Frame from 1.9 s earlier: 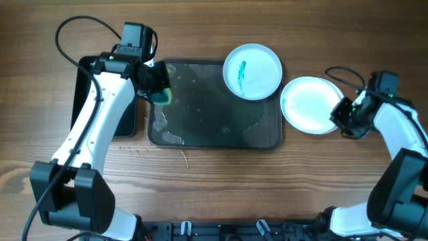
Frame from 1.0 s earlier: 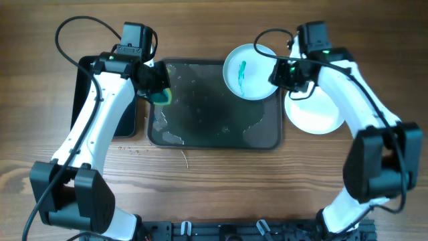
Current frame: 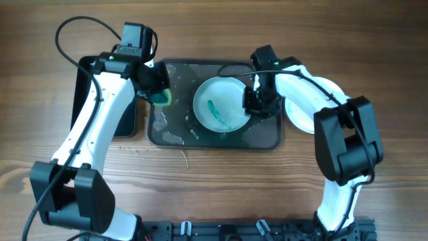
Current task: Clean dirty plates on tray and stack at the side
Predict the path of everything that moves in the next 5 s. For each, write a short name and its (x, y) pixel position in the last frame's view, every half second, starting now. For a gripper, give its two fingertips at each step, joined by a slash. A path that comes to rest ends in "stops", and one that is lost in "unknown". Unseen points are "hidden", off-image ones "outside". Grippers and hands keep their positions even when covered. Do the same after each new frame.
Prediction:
white plate with green smear: (222, 104) (221, 105) (212, 107) (202, 108) (200, 110) (199, 109) (199, 108) (199, 109) stops
green and yellow sponge: (161, 92) (161, 92) (163, 93) (170, 100) (183, 110) (195, 114) (188, 110) (190, 111) (195, 115) (197, 116) (190, 110)
robot's left gripper: (159, 84)/(159, 84) (158, 84)/(159, 84) (159, 82)/(159, 82) (183, 95)/(183, 94) (186, 106)/(187, 106) (202, 112)/(203, 112) (178, 105)/(178, 105) (199, 97)/(199, 97) (182, 107)/(182, 107) (207, 110)/(207, 110) (181, 105)/(181, 105)
robot's right gripper: (246, 113)/(251, 114) (235, 93)/(248, 90) (241, 102)/(241, 102) (227, 111)/(227, 111) (226, 112)/(227, 112) stops

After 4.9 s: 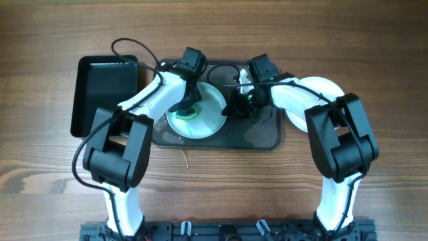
white plate with green smear: (197, 110) (197, 114) (199, 110) (195, 118) (197, 117) (196, 114) (209, 107) (230, 96) (237, 77) (247, 57) (239, 82)
green and yellow sponge: (187, 106) (199, 123) (196, 101) (183, 114) (199, 122) (186, 112) (173, 106) (162, 104) stops
robot's left gripper: (181, 102)/(181, 102) (205, 120)/(205, 120) (193, 96)/(193, 96) (182, 113)/(182, 113) (206, 119)/(206, 119) (184, 99)/(184, 99) (163, 96)/(163, 96) (157, 97)/(158, 97) stops
robot's right gripper: (224, 113)/(225, 113) (225, 115)/(225, 115) (225, 114)/(226, 114) (223, 115)/(223, 115) (224, 115)/(225, 115) (224, 114)/(224, 114) (230, 116)/(230, 116) (262, 95)/(262, 95) (268, 81)/(268, 81) (271, 69)/(271, 69) (266, 84)/(266, 84)

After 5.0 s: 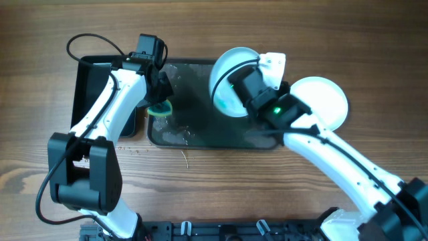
white plate with green smear: (239, 82) (220, 99) (209, 110) (209, 107) (206, 101) (203, 98) (202, 99) (202, 100) (199, 106) stops
green and yellow sponge: (159, 103) (159, 103) (159, 103) (159, 103) (163, 101) (177, 100) (193, 101) (199, 92) (191, 110) (203, 102) (185, 102)
robot's left gripper: (158, 97)/(158, 97) (158, 97)/(158, 97) (158, 97)/(158, 97) (158, 97)/(158, 97) (161, 96)/(161, 96) (185, 88)/(185, 88) (196, 96)/(196, 96) (199, 88)/(199, 88) (197, 107)/(197, 107) (205, 100)/(206, 100) (182, 96)/(182, 96)
robot's right gripper: (266, 84)/(266, 84) (235, 110)/(243, 112) (234, 89)/(249, 88) (232, 96)/(238, 95) (235, 104)/(235, 104) (229, 108)/(229, 108) (228, 108)/(228, 108) (228, 108)/(228, 108) (226, 110)/(226, 110) stops

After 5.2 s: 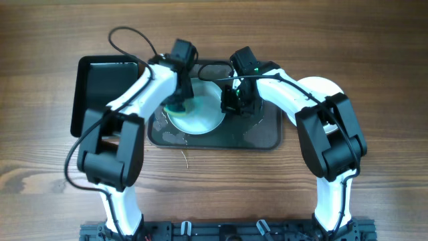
white plate with green smear: (196, 106) (199, 110) (217, 94) (235, 78) (242, 82) (246, 92) (310, 101) (317, 104) stops
green and yellow sponge: (178, 102) (154, 92) (158, 91) (161, 90) (160, 91) (158, 91) (158, 91) (152, 92) (115, 92) (104, 95) (103, 99)
robot's left gripper: (175, 97)/(175, 97) (152, 85)/(152, 85) (159, 84)/(159, 84) (160, 83)/(160, 83) (158, 83)/(158, 83) (157, 84)/(157, 84) (157, 84)/(157, 84) (156, 84)/(156, 84) (115, 85)/(115, 85) (104, 97)/(105, 97) (94, 98)/(118, 93)
robot's right gripper: (224, 111)/(224, 111) (228, 112)/(228, 112) (256, 88)/(257, 88) (260, 76)/(260, 76) (257, 75)/(257, 74) (281, 89)/(282, 89) (352, 110)/(353, 110) (334, 111)/(349, 119) (316, 88)/(336, 95) (304, 87)/(326, 93) (298, 88)/(321, 94)

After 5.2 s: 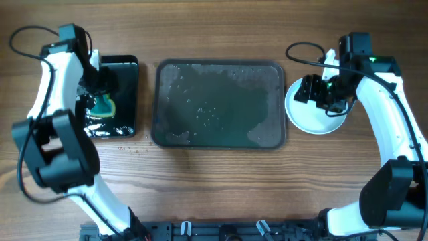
large dark grey tray: (219, 104) (219, 104) (219, 104) (216, 103) (210, 102) stops
robot's left gripper: (92, 94)/(118, 89) (126, 78)/(158, 77) (129, 74)/(161, 72) stops
robot's right gripper: (295, 100)/(315, 106) (280, 130)/(292, 132) (274, 125)/(286, 127) (272, 119)/(283, 120) (264, 116)/(276, 116) (262, 112)/(281, 113) (277, 70)/(313, 70) (293, 82)/(333, 80) (317, 91)/(359, 87) (302, 122)/(339, 115) (296, 127)/(330, 121)

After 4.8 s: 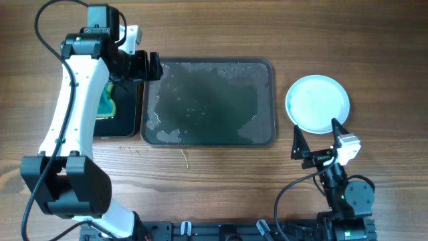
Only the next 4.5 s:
robot's left gripper: (129, 74)/(161, 72) (129, 74)/(161, 72) (129, 73)/(161, 72) (114, 53)/(153, 57) (118, 112)/(153, 116) (119, 123)/(154, 126) (121, 126)/(155, 129) stops

